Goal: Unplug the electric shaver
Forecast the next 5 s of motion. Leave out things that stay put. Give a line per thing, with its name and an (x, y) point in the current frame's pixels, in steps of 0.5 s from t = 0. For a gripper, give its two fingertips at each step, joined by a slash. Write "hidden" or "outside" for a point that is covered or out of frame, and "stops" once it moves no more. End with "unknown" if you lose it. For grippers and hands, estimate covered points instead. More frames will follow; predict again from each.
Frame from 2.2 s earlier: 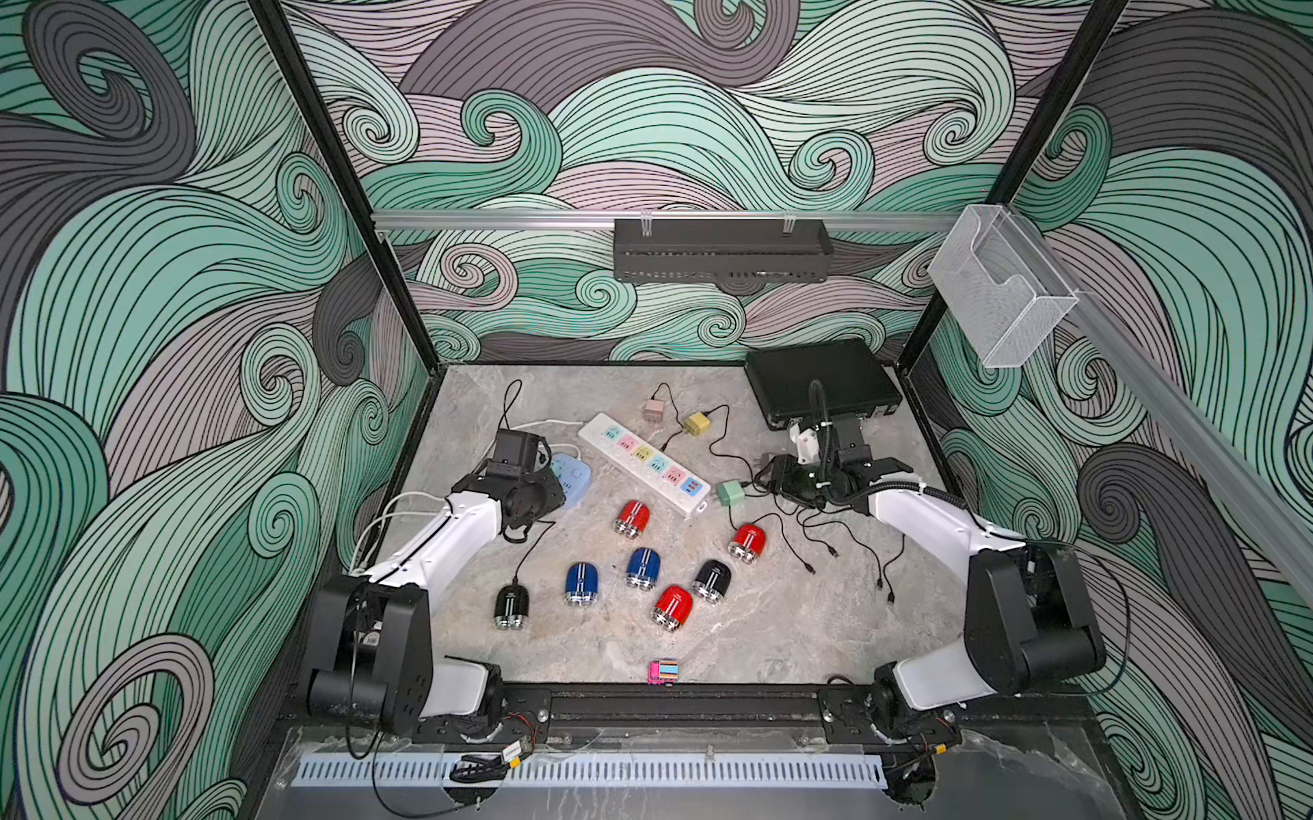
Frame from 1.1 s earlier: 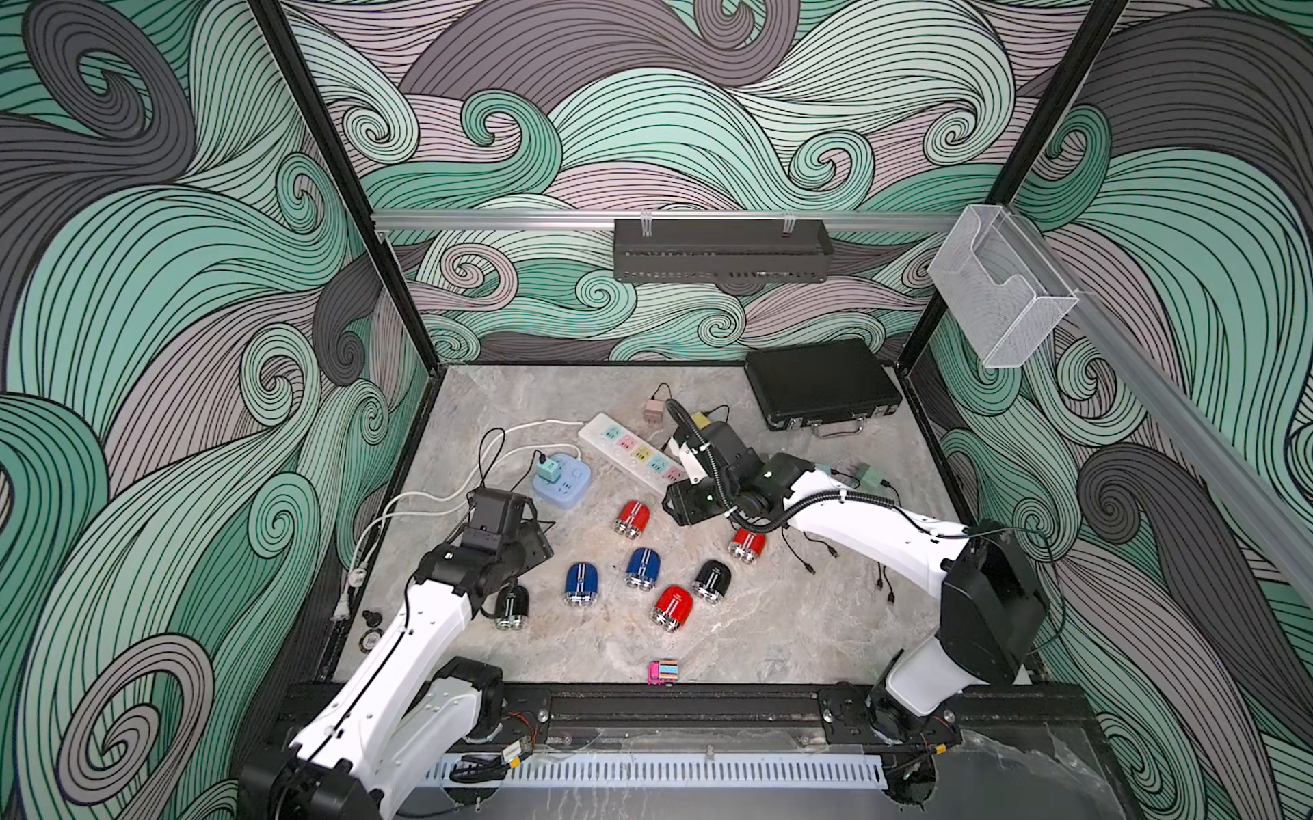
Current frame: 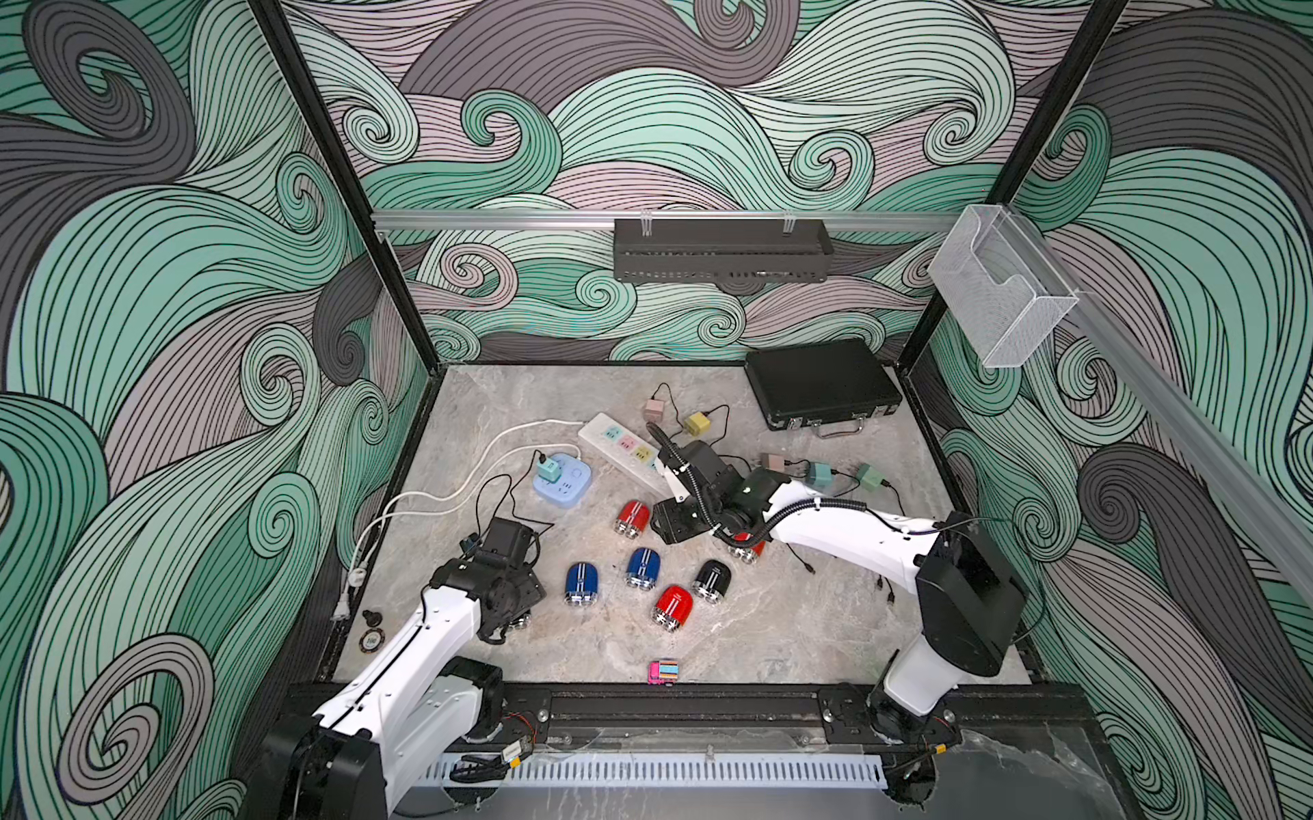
black electric shaver: (511, 605) (517, 603) (524, 598) (531, 593) (536, 585) (540, 580) stops
robot's left gripper: (496, 617)/(531, 592) (504, 618)/(539, 596) (510, 614)/(544, 597) (517, 607)/(547, 593) (527, 597)/(555, 586) (531, 591)/(560, 581) (536, 577)/(564, 567) stops
robot's right gripper: (653, 525)/(677, 516) (650, 532)/(675, 523) (649, 531)/(673, 521) (648, 529)/(672, 520) (639, 531)/(661, 523) (594, 526)/(612, 522) (564, 534)/(581, 533) (546, 530)/(562, 530) (532, 538)/(545, 539) stops

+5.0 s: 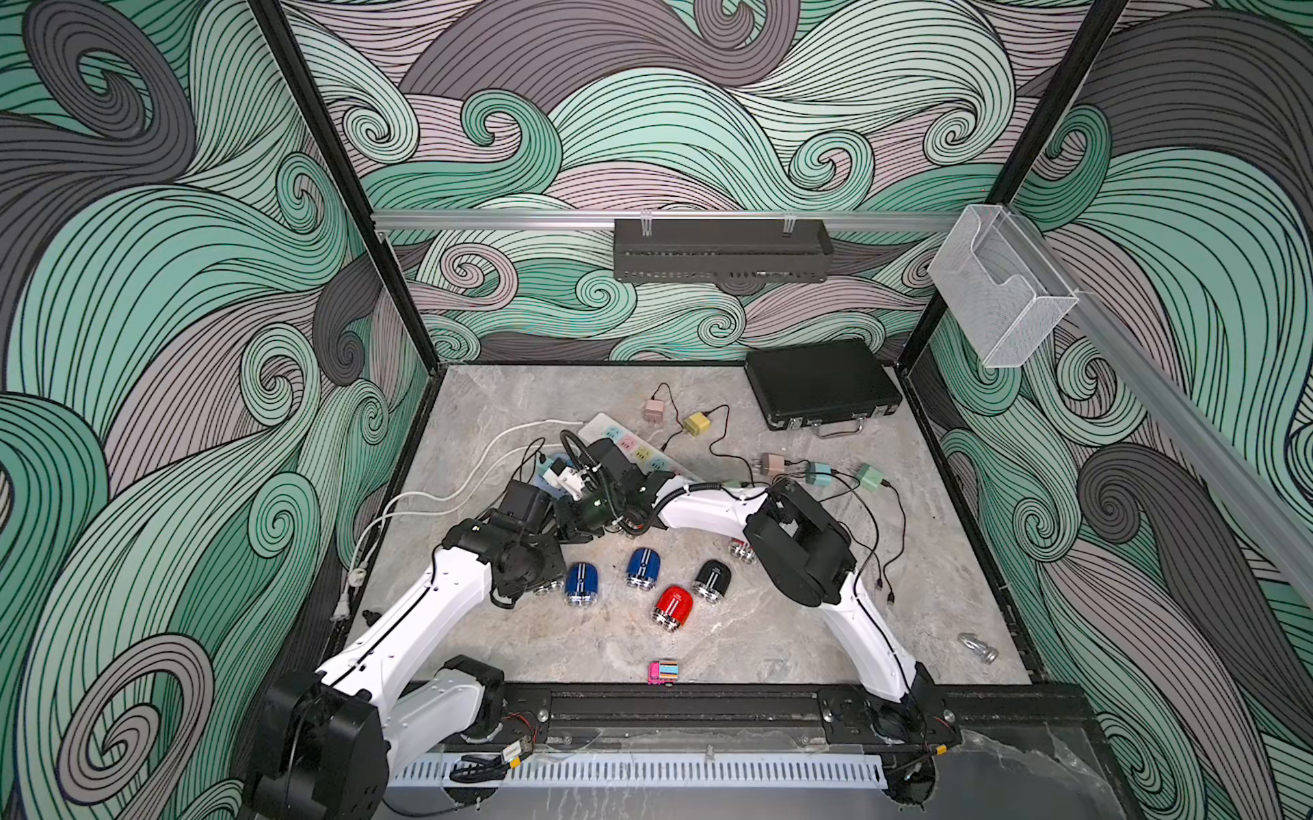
robot's right gripper: (533, 539)/(544, 541) (533, 546)/(540, 547) (532, 545)/(534, 546) (531, 542)/(532, 542) (530, 523)/(531, 523) (538, 521)/(539, 521) (559, 526)/(560, 526) (585, 539)/(587, 539) (601, 554)/(602, 554) stops

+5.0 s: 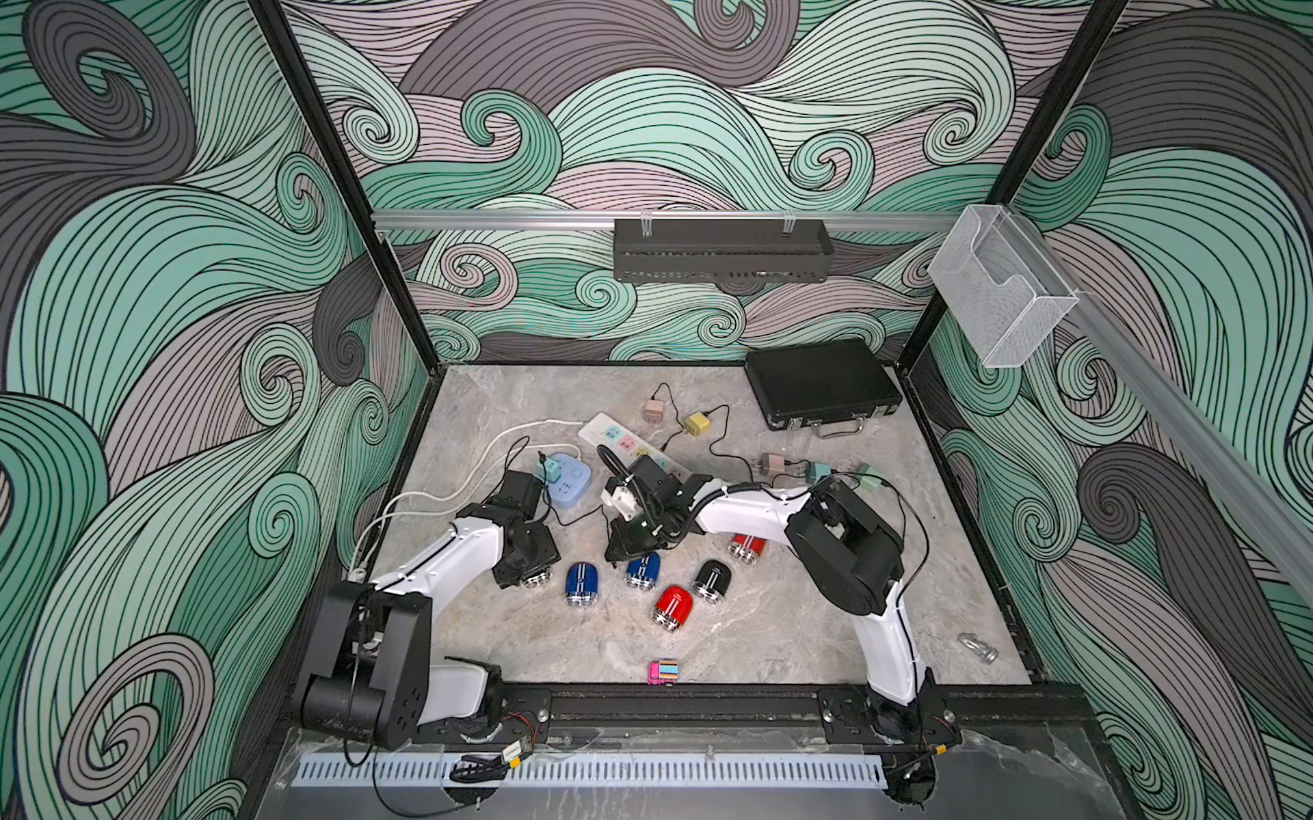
robot's left gripper: (519, 574)/(550, 557) (519, 554)/(551, 537) (517, 544)/(548, 527) (510, 520)/(536, 498) (512, 515)/(531, 491) (519, 511)/(536, 486) stops
robot's right gripper: (607, 558)/(610, 557) (602, 549)/(610, 547) (598, 534)/(609, 530) (570, 490)/(588, 482) (561, 486)/(579, 475) (559, 482)/(577, 467) (556, 473)/(574, 458) (545, 471)/(562, 455) (545, 476)/(558, 463) stops

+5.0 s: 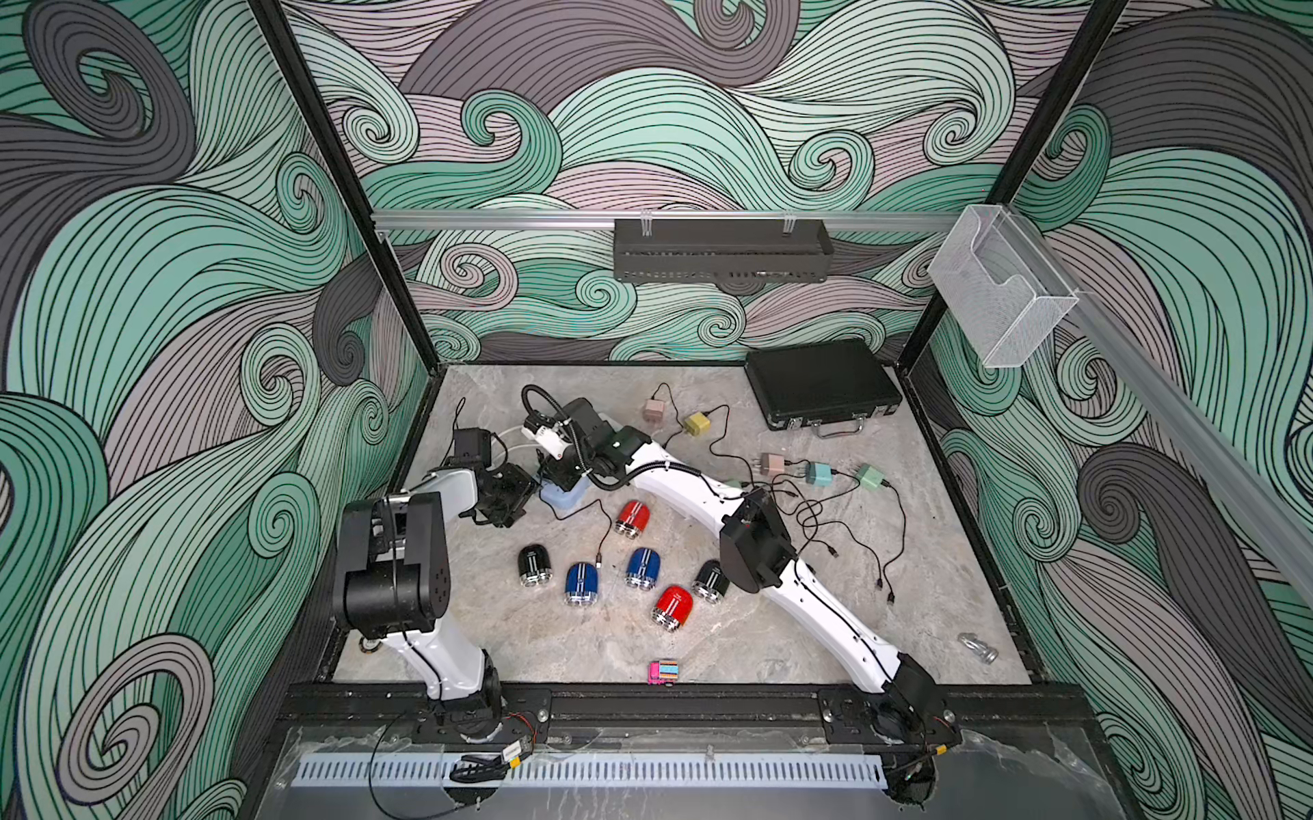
teal charger with black cable: hidden hidden hidden hidden (562, 439) (594, 424) (666, 425) (772, 442) (812, 478) (818, 494) (811, 493)
robot's left gripper: (527, 510)/(542, 489) (527, 510)/(542, 489) (530, 510)/(545, 489) (530, 510)/(546, 489) (528, 509)/(545, 488) (525, 510)/(543, 490) (527, 498)/(547, 478) (536, 488)/(558, 469) (548, 487)/(571, 470) (554, 490)/(578, 473) (558, 491)/(582, 475)
robot's right gripper: (542, 472)/(549, 463) (542, 471)/(549, 462) (546, 472)/(553, 463) (543, 458)/(550, 449) (559, 447)/(567, 438) (579, 429)/(589, 419) (653, 403)/(666, 394) (769, 428)/(784, 423) (814, 493)/(829, 492) (817, 499)/(828, 504) (801, 486)/(809, 493)

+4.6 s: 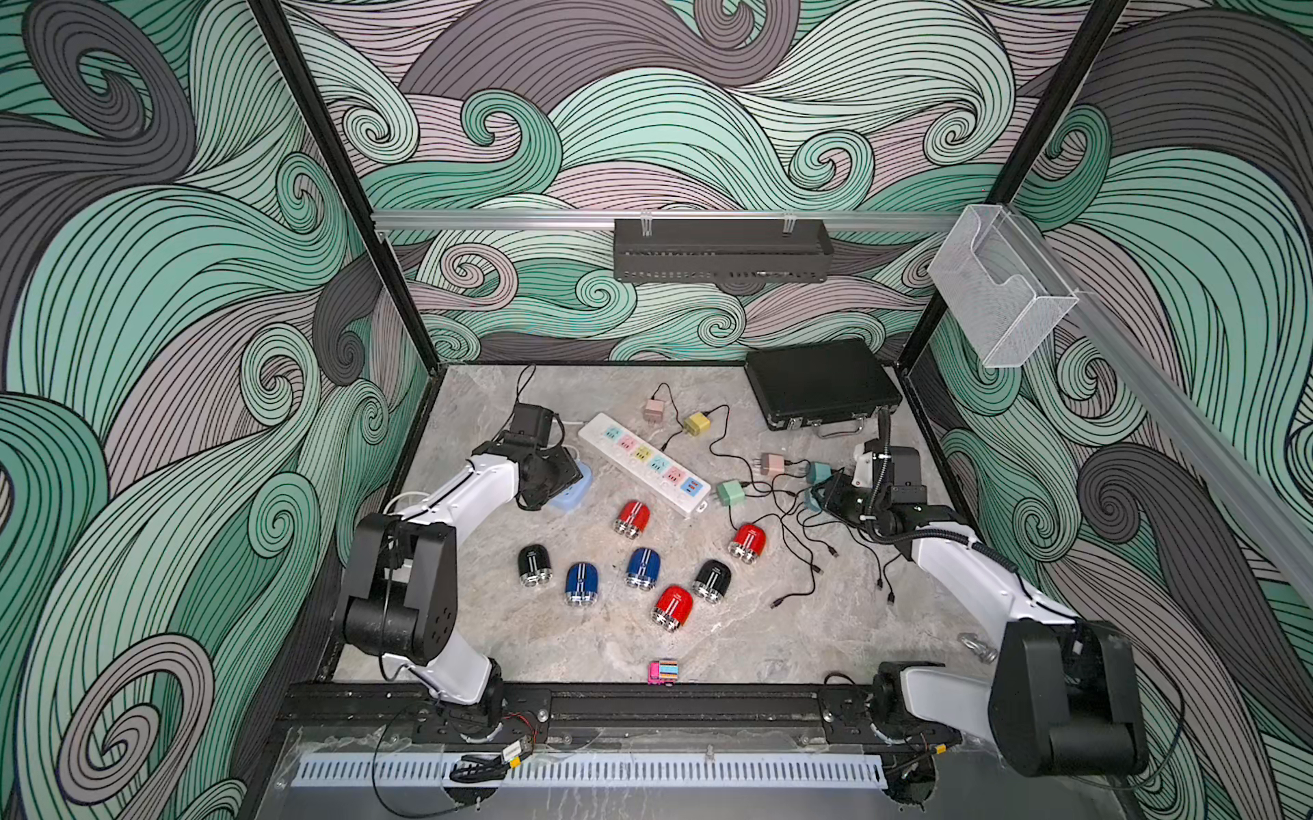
robot's left gripper: (555, 491)/(579, 474) (559, 492)/(583, 476) (559, 500)/(583, 484) (559, 500)/(584, 484) (558, 500)/(583, 484) (554, 499)/(583, 483) (551, 490)/(583, 474) (540, 473)/(580, 455) (522, 457)/(567, 439) (489, 446)/(536, 426) (464, 457)/(512, 438)
robot's right gripper: (814, 491)/(824, 497) (800, 485)/(807, 493) (801, 495)/(808, 503) (802, 502)/(815, 515) (811, 507)/(827, 522) (814, 516)/(831, 531) (819, 515)/(843, 533) (824, 485)/(860, 508) (827, 453)/(869, 478) (833, 441)/(877, 465) (819, 444)/(865, 463)

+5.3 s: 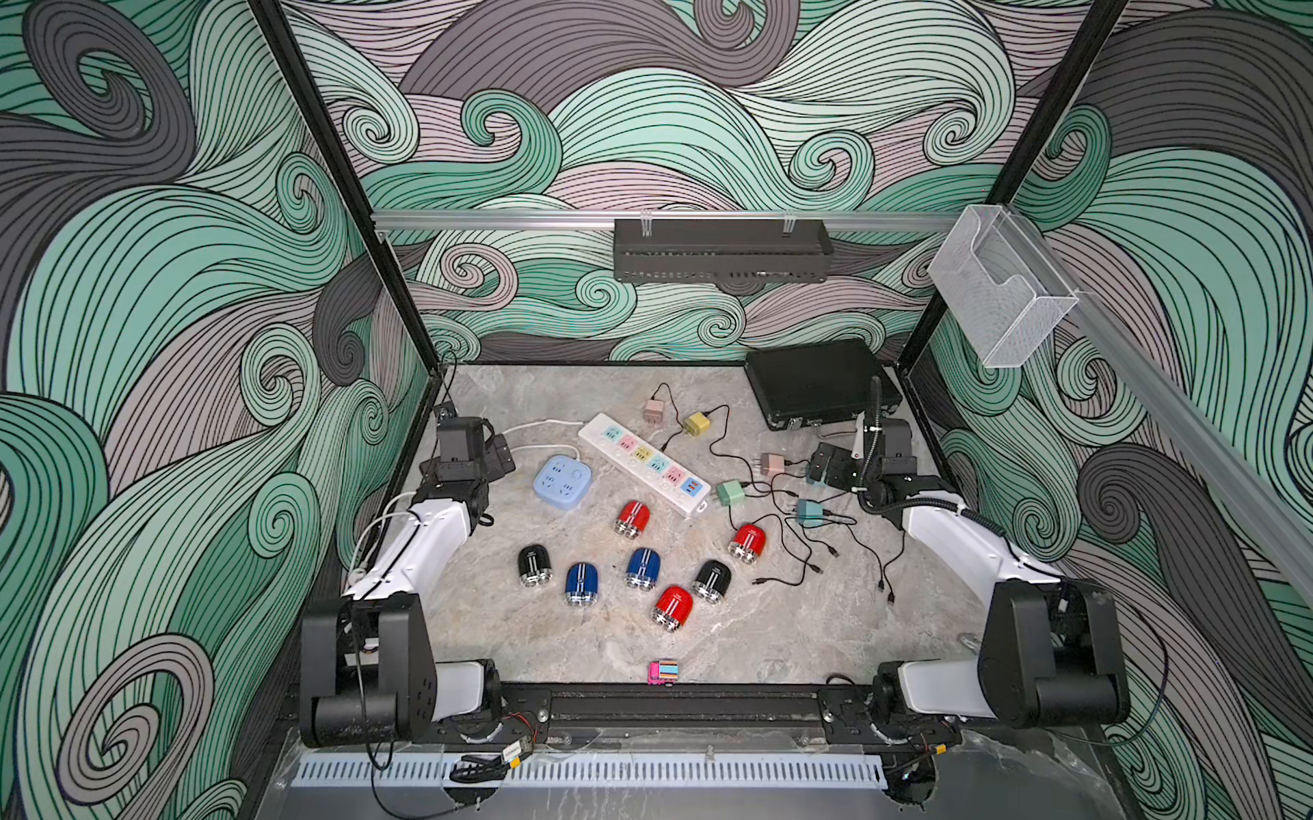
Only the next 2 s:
robot's left gripper: (445, 465)/(495, 447) (467, 474)/(515, 463) (491, 475)/(536, 472) stops

